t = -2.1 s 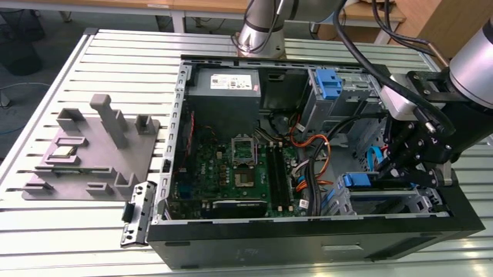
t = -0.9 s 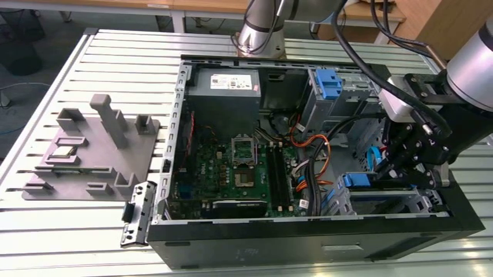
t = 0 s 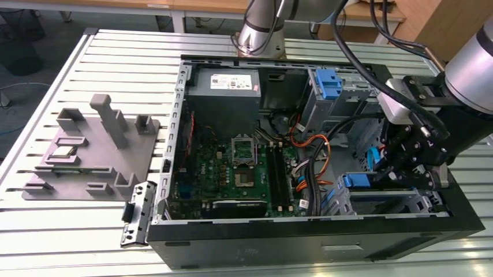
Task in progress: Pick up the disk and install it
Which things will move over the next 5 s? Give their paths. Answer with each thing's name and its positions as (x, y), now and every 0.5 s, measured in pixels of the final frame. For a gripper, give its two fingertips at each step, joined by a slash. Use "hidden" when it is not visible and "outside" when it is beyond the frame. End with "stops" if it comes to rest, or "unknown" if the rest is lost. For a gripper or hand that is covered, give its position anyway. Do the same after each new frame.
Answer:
black robot gripper: (372, 178)/(376, 182) (375, 175)/(379, 179) (377, 172)/(381, 177) (380, 169)/(384, 174) (384, 167)/(388, 172) (389, 166)/(393, 171) (391, 165)/(396, 170) (391, 164)/(395, 169) stops

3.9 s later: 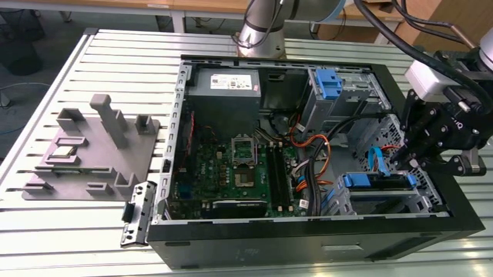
black robot gripper: (391, 163)/(395, 168) (391, 162)/(395, 167) (391, 161)/(395, 166) (391, 159)/(395, 165) (391, 158)/(394, 163) (389, 155)/(396, 165) (387, 151)/(399, 167) (385, 149)/(401, 170) (386, 148)/(402, 171) (388, 147)/(404, 170) (391, 147)/(406, 170)

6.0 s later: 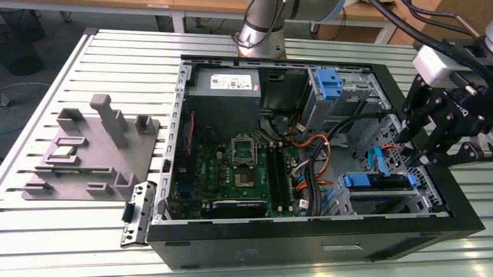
black robot gripper: (394, 142)/(408, 165) (394, 139)/(407, 161) (395, 138)/(407, 159) (397, 139)/(409, 159) (397, 143)/(409, 163) (397, 147)/(408, 168) (397, 147)/(408, 168) (397, 147)/(408, 168) (397, 147)/(408, 168) (397, 151)/(406, 167) (397, 154)/(404, 166)

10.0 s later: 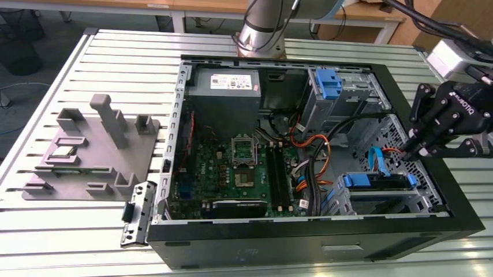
black robot gripper: (400, 157)/(403, 161) (400, 158)/(403, 161) (400, 158)/(403, 162) (400, 159)/(403, 162) (399, 159)/(402, 163) (398, 159)/(401, 163) (395, 160)/(398, 164) (393, 161)/(396, 164) stops

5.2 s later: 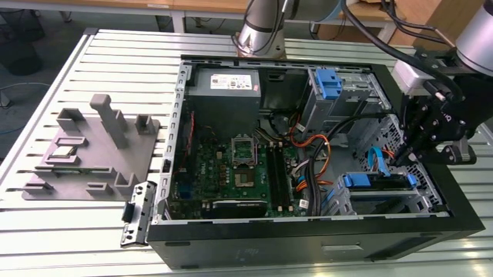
black robot gripper: (391, 162)/(394, 166) (391, 165)/(395, 169) (392, 168)/(396, 172) (393, 171)/(397, 175) (393, 173)/(397, 177) (393, 174)/(397, 178) stops

